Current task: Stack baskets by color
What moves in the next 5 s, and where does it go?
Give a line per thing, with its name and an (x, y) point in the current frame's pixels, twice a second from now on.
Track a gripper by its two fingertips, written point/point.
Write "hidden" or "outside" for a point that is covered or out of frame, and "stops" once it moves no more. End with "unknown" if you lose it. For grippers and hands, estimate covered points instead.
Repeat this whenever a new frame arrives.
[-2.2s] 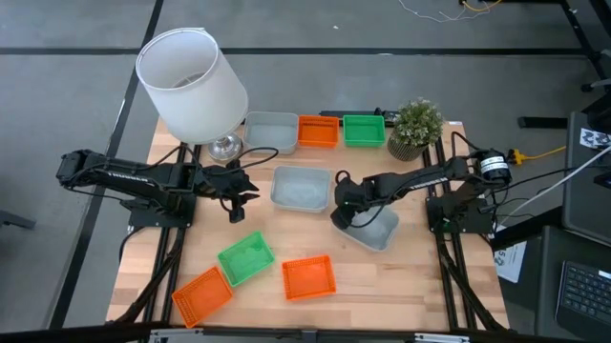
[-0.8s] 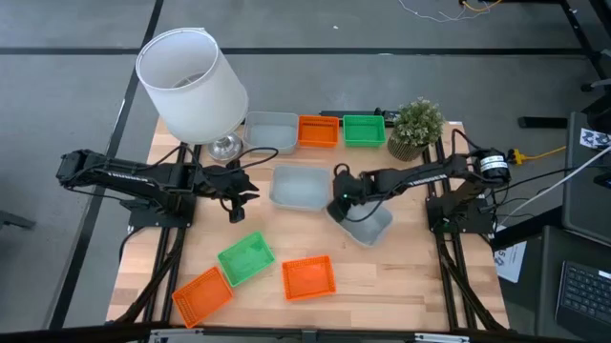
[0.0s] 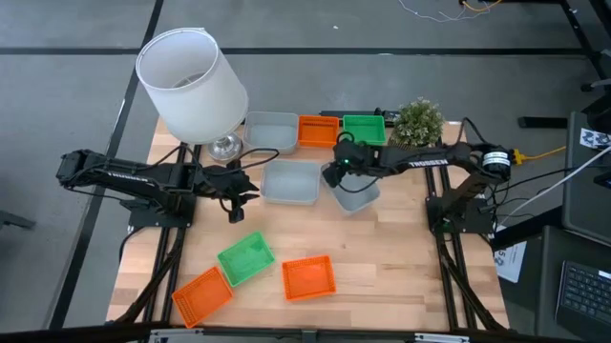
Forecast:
robot's left gripper: (260, 190)/(261, 195) (261, 190)/(261, 195) (262, 189)/(262, 194) (272, 182)/(272, 188) (280, 192)/(280, 198) (285, 199)/(286, 204) (294, 189)/(294, 194) (276, 187)/(277, 192) (290, 192)/(290, 197) (292, 200)/(291, 205) (288, 200)/(288, 201)
robot's right gripper: (330, 165)/(338, 159) (330, 198)/(336, 188) (353, 220)/(360, 210) (351, 214)/(358, 204) (351, 209)/(359, 199) (351, 208)/(359, 198) (350, 200)/(359, 192) (352, 181)/(361, 174) stops

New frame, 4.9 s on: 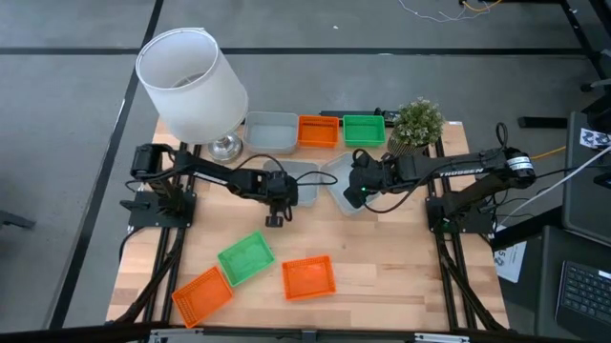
gray plastic basket: (289, 183) (281, 145) (274, 124) (275, 125) (277, 129) stops
gray plastic basket: (349, 183) (349, 183) (349, 183) (349, 183) (349, 183) (349, 183) (349, 183) (349, 183) (349, 183) (335, 171) (309, 145)
robot's left gripper: (290, 202)/(290, 204) (280, 167)/(280, 167) (275, 145)/(275, 145) (276, 144)/(276, 144) (277, 143)/(277, 143) (276, 140)/(277, 144) (312, 170)/(311, 175) (332, 188)/(329, 193) (336, 189)/(333, 195) (325, 194)/(322, 198) (299, 152)/(299, 152)
robot's right gripper: (356, 182)/(364, 174) (355, 181)/(364, 173) (355, 181)/(364, 173) (359, 183)/(367, 176) (353, 189)/(361, 181) (353, 190)/(361, 182) (360, 183)/(369, 175) (371, 172)/(381, 163) (370, 178)/(379, 168) stops

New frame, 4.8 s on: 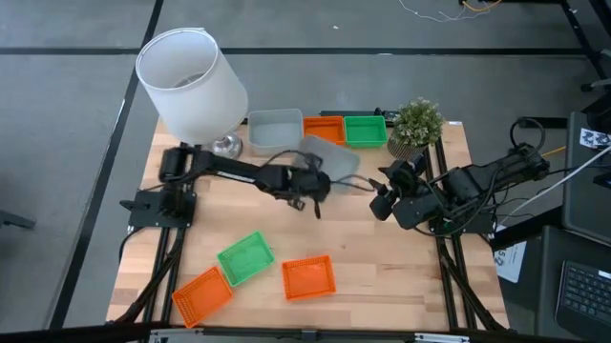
gray plastic basket: (326, 163) (279, 113) (278, 117) (276, 122) (276, 125) stops
green plastic basket: (245, 258) (245, 258) (245, 258) (245, 258) (245, 258) (245, 258) (245, 258) (245, 258) (245, 258) (245, 258) (298, 211)
robot's left gripper: (316, 174)/(316, 174) (276, 136)/(276, 136) (272, 142)/(272, 142) (275, 142)/(275, 142) (276, 141)/(276, 145) (290, 142)/(290, 147) (283, 158)/(283, 162) (275, 146)/(275, 150) (265, 205)/(264, 209) (258, 250)/(258, 254) (314, 210)/(314, 214)
robot's right gripper: (370, 180)/(379, 170) (370, 182)/(379, 172) (370, 182)/(379, 172) (370, 182)/(379, 172) (370, 185)/(378, 175) (370, 185)/(378, 176) (369, 187)/(378, 177) (362, 196)/(371, 186) (362, 197)/(370, 187) (364, 201)/(371, 190) (360, 203)/(368, 192)

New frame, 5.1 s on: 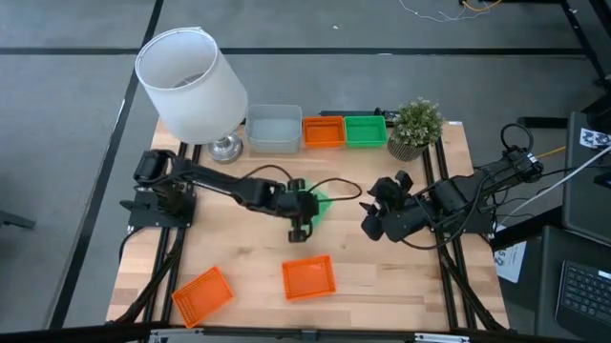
green plastic basket: (305, 204) (309, 199) (309, 199) (310, 166) stops
orange plastic basket: (308, 277) (308, 277) (313, 257) (305, 203) (305, 202) (305, 202) (305, 202) (305, 202) (308, 199) stops
orange plastic basket: (202, 296) (202, 296) (202, 296) (202, 296) (202, 296) (202, 296) (202, 296) (236, 263) (290, 243) (312, 235) (312, 235)
robot's left gripper: (313, 212)/(313, 216) (310, 276)/(309, 280) (305, 254)/(305, 258) (306, 200)/(306, 203) (292, 222)/(292, 226) (218, 284)/(219, 288) (199, 299)/(200, 302) (252, 253)/(253, 256) (315, 208)/(316, 212) (270, 227)/(270, 231) (226, 221)/(226, 222)
robot's right gripper: (361, 204)/(368, 194) (365, 195)/(374, 185) (368, 173)/(378, 163) (369, 176)/(378, 166) (368, 180)/(377, 170) (374, 181)/(384, 171) (373, 179)/(383, 170) (373, 179)/(382, 170) (373, 181)/(383, 171) (379, 186)/(388, 176) (381, 195)/(389, 185)

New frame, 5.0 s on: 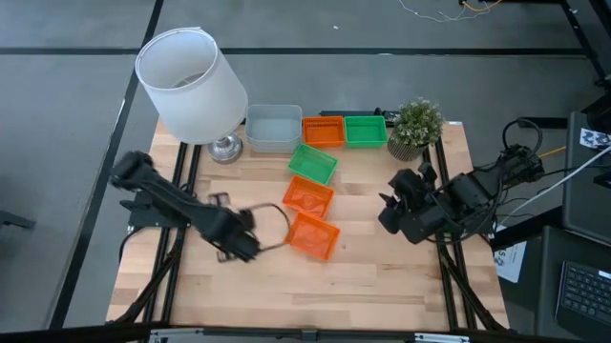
green plastic basket: (313, 164) (313, 164) (313, 164) (313, 164) (313, 164) (313, 164) (313, 164) (313, 164) (313, 164) (333, 145) (352, 126)
robot's left gripper: (226, 221)/(226, 222) (252, 212)/(252, 212) (254, 210)/(254, 210) (247, 206)/(247, 206) (246, 186)/(246, 186) (244, 176)/(244, 176) stops
robot's right gripper: (381, 195)/(389, 185) (376, 197)/(384, 187) (369, 191)/(378, 182) (360, 188)/(369, 179) (331, 189)/(337, 178) (321, 170)/(325, 159) (323, 157)/(327, 148) (322, 156)/(326, 148) (325, 160)/(328, 153) (331, 159)/(331, 158) (356, 122)/(356, 122)

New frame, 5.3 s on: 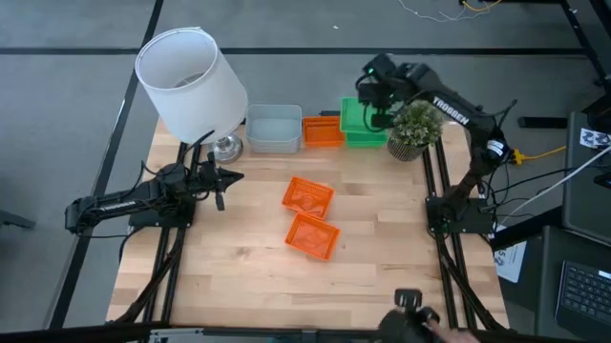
green plastic basket: (364, 115) (363, 122) (362, 129) (361, 133) stops
robot's right gripper: (374, 102)/(374, 102) (375, 110)/(375, 110) (370, 115)/(370, 114) (368, 121)/(369, 119) (370, 121)/(370, 120) (369, 121)/(370, 119) (361, 126)/(365, 117) (326, 173)/(325, 166) (310, 184)/(311, 175) (310, 188)/(312, 179) (316, 187)/(316, 185)

